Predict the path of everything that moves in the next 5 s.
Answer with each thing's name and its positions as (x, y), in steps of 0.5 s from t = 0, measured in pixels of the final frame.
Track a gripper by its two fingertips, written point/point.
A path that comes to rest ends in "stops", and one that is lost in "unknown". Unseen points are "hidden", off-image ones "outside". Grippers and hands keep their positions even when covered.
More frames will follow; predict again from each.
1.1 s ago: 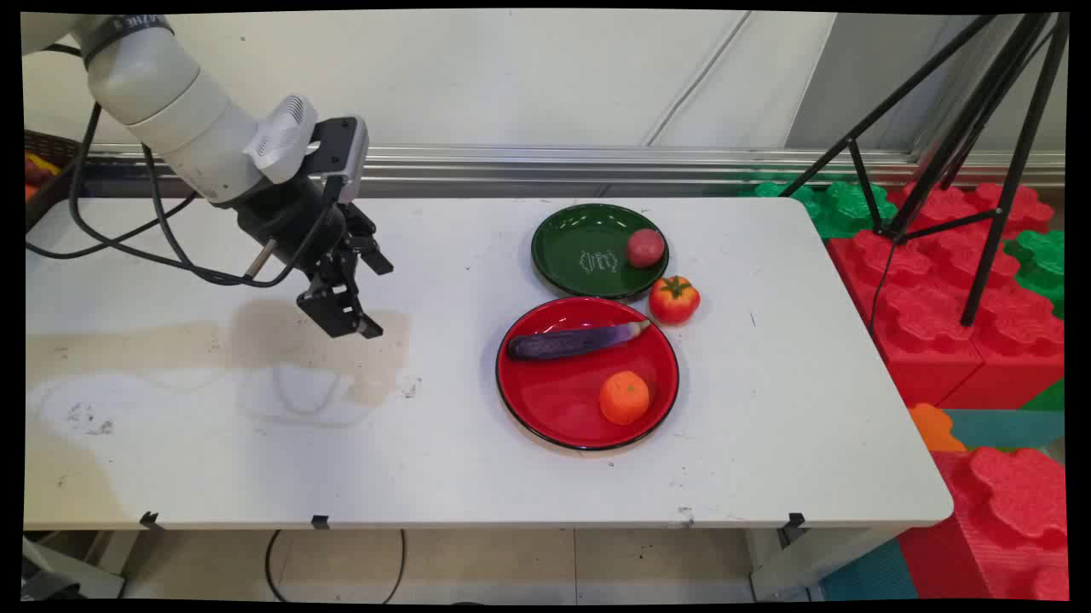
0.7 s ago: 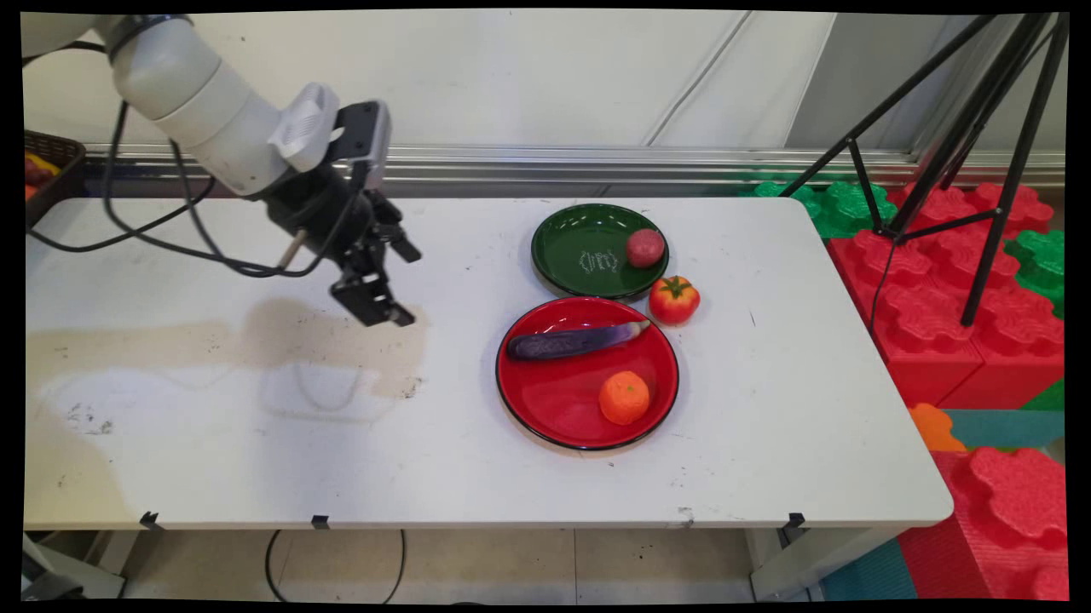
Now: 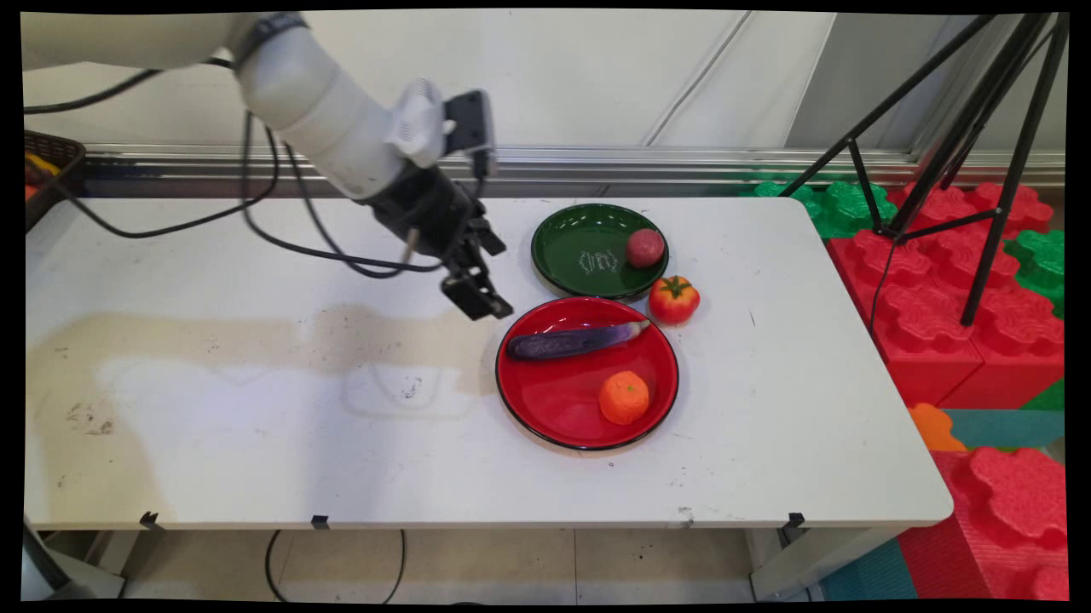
purple eggplant: (576, 342) (576, 342) (576, 342) (576, 342) (575, 343) (568, 330) (576, 282) (584, 234) (590, 200) (592, 206) (593, 220)
black gripper: (508, 312)/(501, 249) (547, 325)/(533, 268) (564, 351)/(552, 298) (578, 370)/(568, 319) (580, 367)/(572, 328) (573, 349)/(567, 320) (584, 299)/(575, 272) (594, 248)/(584, 223) (602, 212)/(590, 188) (603, 218)/(592, 195) (603, 230)/(592, 209)

